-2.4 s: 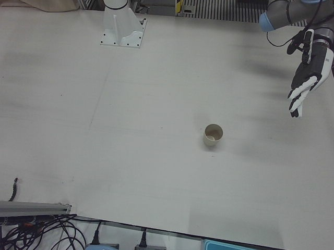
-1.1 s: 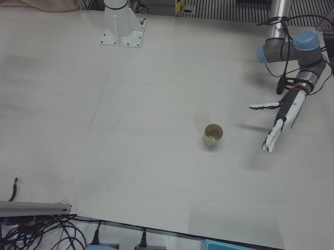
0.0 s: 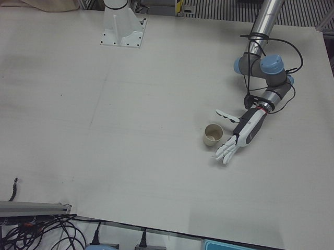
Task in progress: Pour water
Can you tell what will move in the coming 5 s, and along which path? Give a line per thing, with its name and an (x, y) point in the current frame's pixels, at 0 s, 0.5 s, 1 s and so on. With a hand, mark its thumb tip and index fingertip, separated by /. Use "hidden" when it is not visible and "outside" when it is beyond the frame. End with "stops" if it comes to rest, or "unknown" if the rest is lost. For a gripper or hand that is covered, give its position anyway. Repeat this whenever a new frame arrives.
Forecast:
beige cup: (213, 135) (212, 133) (211, 132) (203, 127) (188, 120) (173, 113) (170, 112) (166, 110) (164, 110) (167, 110) (158, 109)
right robot hand: (216, 111)/(216, 155) (210, 114)/(211, 148) (205, 118)/(206, 141) (195, 117)/(196, 134) (180, 110)/(180, 128) (166, 104)/(165, 121) (163, 103)/(161, 120) (159, 101)/(157, 119) (158, 100)/(155, 118) (161, 101)/(158, 119) (152, 99)/(149, 117)

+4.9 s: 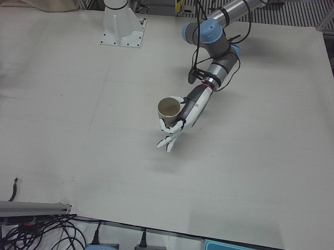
beige cup: (169, 111) (126, 102) (86, 93) (52, 82) (42, 78) (37, 76) (74, 90) (119, 104) (160, 112) (201, 120) (226, 125)
right robot hand: (163, 101)/(161, 119) (121, 93)/(116, 110) (82, 84)/(76, 100) (49, 74)/(41, 88) (40, 70)/(31, 85) (35, 68)/(25, 83) (70, 82)/(63, 98) (113, 96)/(109, 112) (151, 106)/(151, 120) (190, 115)/(194, 128) (214, 118)/(219, 133)

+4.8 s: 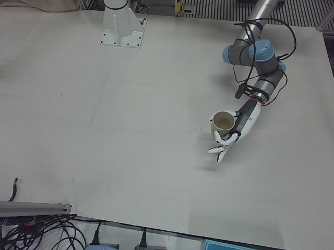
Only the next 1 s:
beige cup: (222, 124) (229, 127) (236, 129)
right robot hand: (210, 120)/(216, 132) (218, 117)/(222, 134) (227, 114)/(228, 136)

